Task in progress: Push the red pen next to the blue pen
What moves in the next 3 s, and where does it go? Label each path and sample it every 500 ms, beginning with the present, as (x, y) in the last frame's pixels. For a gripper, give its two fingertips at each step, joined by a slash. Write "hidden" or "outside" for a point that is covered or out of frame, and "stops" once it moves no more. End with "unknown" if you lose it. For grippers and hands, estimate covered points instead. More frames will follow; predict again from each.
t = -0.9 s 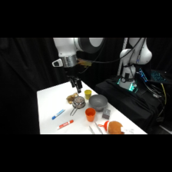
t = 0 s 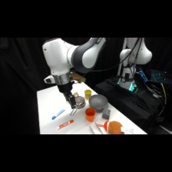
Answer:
red marker pen: (65, 125) (65, 125) (65, 125) (65, 124) (64, 122) (63, 118) (61, 112)
black robot gripper: (74, 108)/(68, 101) (68, 120)/(63, 113) (67, 130)/(62, 122) (67, 134)/(62, 126) (65, 135)/(61, 127) (63, 131)/(59, 123) (59, 123)/(56, 116)

